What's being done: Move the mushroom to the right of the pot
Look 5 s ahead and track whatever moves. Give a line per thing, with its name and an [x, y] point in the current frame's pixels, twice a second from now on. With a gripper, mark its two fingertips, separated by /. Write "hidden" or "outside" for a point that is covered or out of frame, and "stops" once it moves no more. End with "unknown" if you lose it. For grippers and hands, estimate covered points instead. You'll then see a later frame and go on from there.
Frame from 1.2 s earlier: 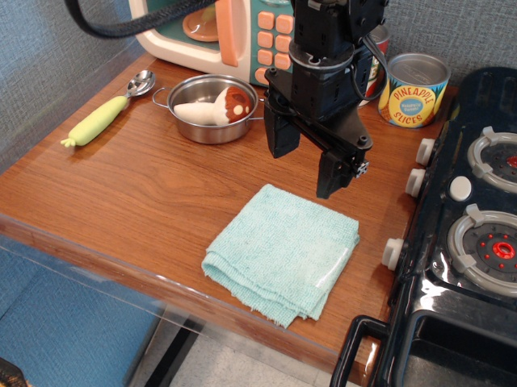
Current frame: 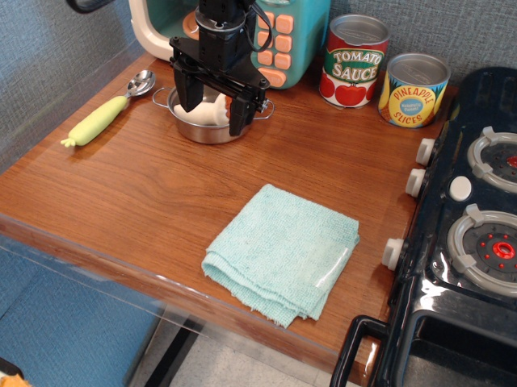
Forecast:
toy mushroom: [214, 109] [212, 108] [210, 108] [209, 106] [208, 103] [206, 72] [256, 70] [320, 113] [355, 137] [345, 135] [332, 133]
black robot gripper: [189, 111]/[235, 135] [183, 106]/[227, 126] [183, 112]/[226, 129] [186, 121]/[216, 130] [192, 124]/[203, 127] [197, 95]/[206, 97] [250, 89]/[258, 91] [315, 137]/[324, 140] [351, 164]/[361, 168] [334, 161]/[355, 168] [308, 158]/[348, 171]

